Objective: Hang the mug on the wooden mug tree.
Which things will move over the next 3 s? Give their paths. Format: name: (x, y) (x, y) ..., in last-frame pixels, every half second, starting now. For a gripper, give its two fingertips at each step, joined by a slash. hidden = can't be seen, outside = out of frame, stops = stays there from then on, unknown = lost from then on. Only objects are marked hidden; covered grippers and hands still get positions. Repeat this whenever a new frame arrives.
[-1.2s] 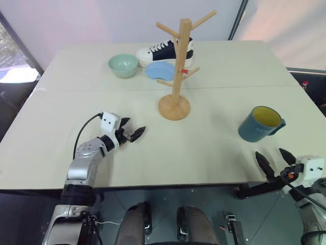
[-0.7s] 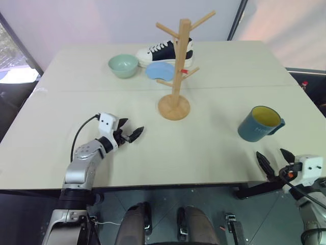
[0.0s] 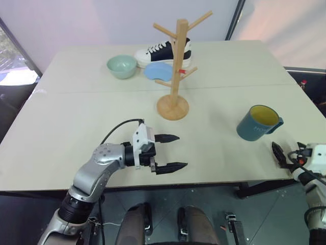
teal mug with yellow interior: (260, 124) (260, 124) (261, 126) (225, 110) (202, 100) (184, 93) (177, 90)
left gripper: (180, 138)/(188, 163) (179, 137)/(187, 163) (177, 136)/(186, 162) (159, 120)/(170, 142) (150, 108)/(163, 130) (145, 98)/(159, 120) (143, 93)/(158, 115)
right gripper: (273, 142)/(297, 142) (269, 131)/(293, 129) (270, 131)/(279, 128) (236, 99)/(241, 96) (210, 85)/(214, 82) (188, 77)/(191, 74) (179, 74)/(182, 70)

